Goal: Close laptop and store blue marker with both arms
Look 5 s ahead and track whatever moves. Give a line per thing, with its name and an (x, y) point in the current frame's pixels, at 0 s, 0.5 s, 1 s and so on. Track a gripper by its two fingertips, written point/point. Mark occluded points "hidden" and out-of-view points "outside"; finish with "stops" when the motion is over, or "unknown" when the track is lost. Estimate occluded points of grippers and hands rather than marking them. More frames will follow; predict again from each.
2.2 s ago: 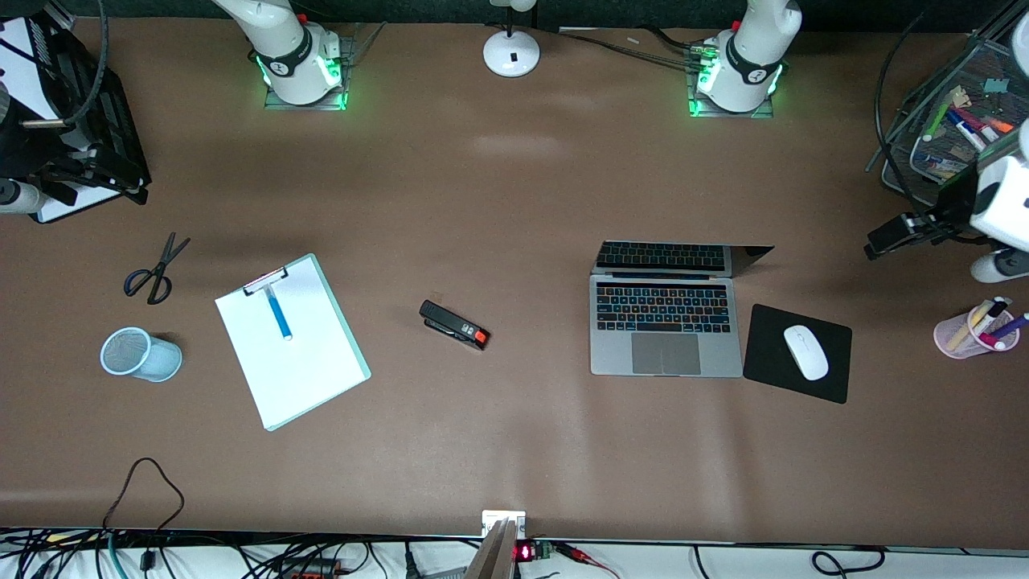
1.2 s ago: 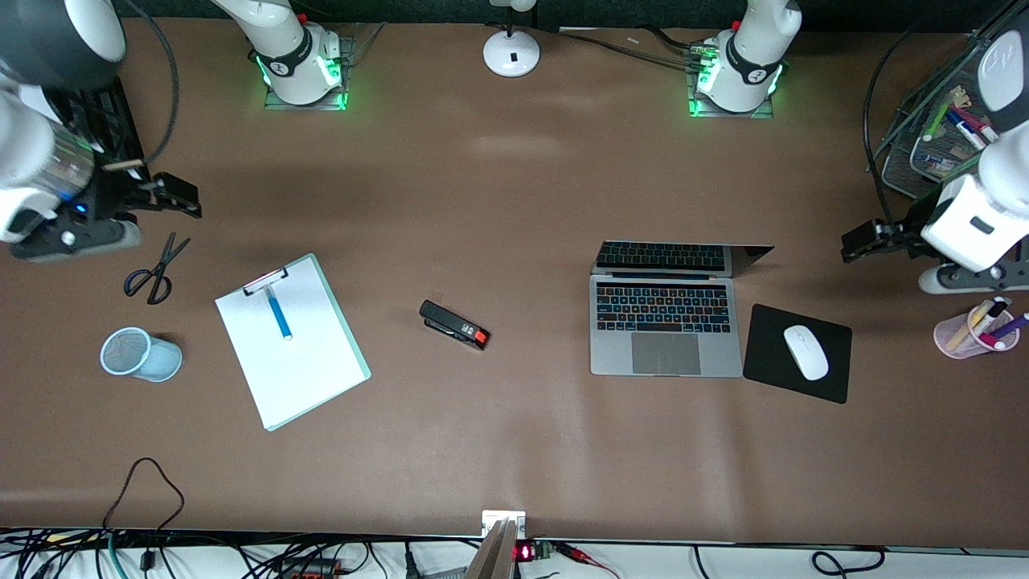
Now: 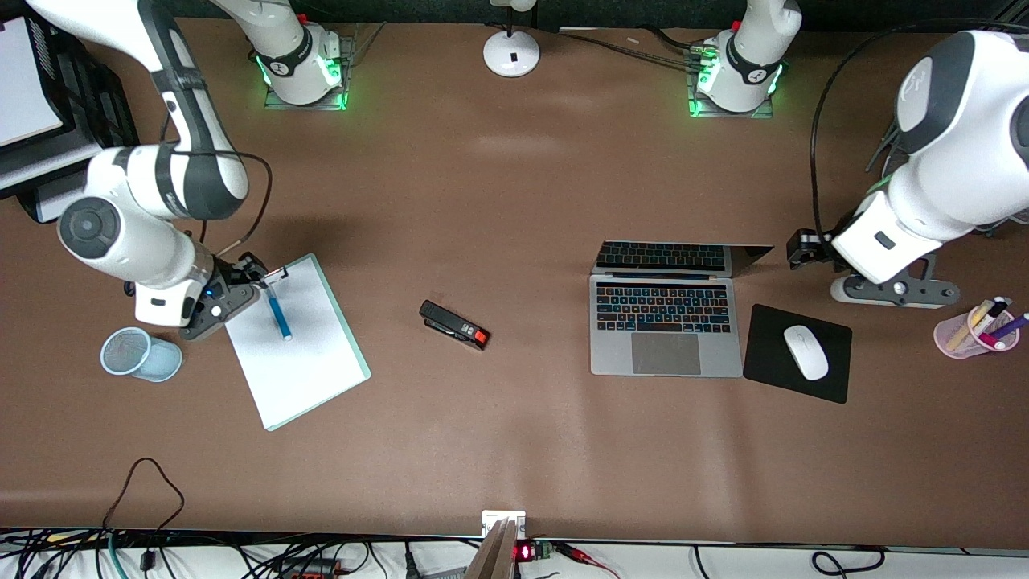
blue marker: (278, 312) (278, 312) (278, 312) hidden hidden hidden (236, 313) (185, 317) (159, 324) (149, 334) (139, 343)
robot's left gripper: (792, 265)/(834, 267) (776, 258)/(777, 258) (700, 231)/(701, 231) (673, 222)/(673, 223) (660, 201)/(661, 201) (675, 207)/(675, 207) (670, 212)/(670, 212) (667, 238)/(667, 238) (694, 272)/(694, 272) (684, 301)/(685, 301) (674, 322)/(675, 322)
robot's right gripper: (229, 308)/(261, 286) (253, 329)/(277, 313) (265, 332)/(282, 320) (272, 336)/(286, 327) (276, 337)/(288, 329) (273, 343)/(280, 339) (239, 333)/(247, 328) (187, 327)/(194, 320) (157, 335)/(164, 326) (136, 342)/(142, 333) (142, 347)/(148, 339)

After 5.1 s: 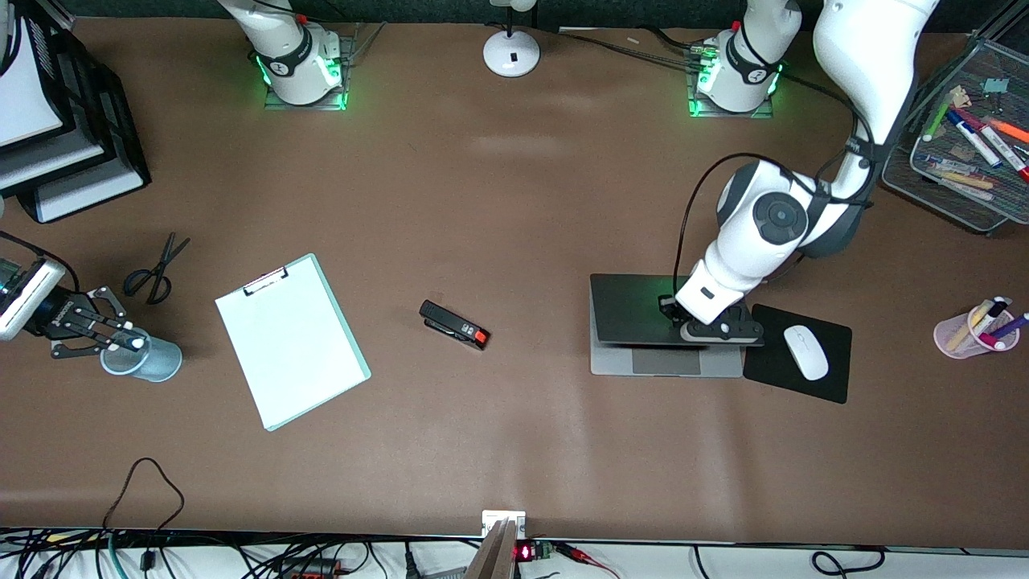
robot's left gripper: (675, 325)/(675, 325) (671, 351)/(671, 351) (665, 363)/(666, 363) (677, 363)/(677, 363) (706, 315)/(713, 315) (722, 273)/(769, 279) (760, 232)/(825, 243) (808, 206)/(873, 220) (840, 204)/(905, 214) (844, 190)/(911, 199) (853, 190)/(920, 198)
robot's right gripper: (141, 349)/(146, 340) (138, 354)/(147, 341) (121, 368)/(149, 326) (146, 358)/(173, 318) (168, 330)/(206, 301) (169, 286)/(216, 270) (149, 232)/(210, 225) (116, 204)/(179, 201) (69, 191)/(136, 192) (76, 196)/(141, 196) (77, 198)/(143, 198)

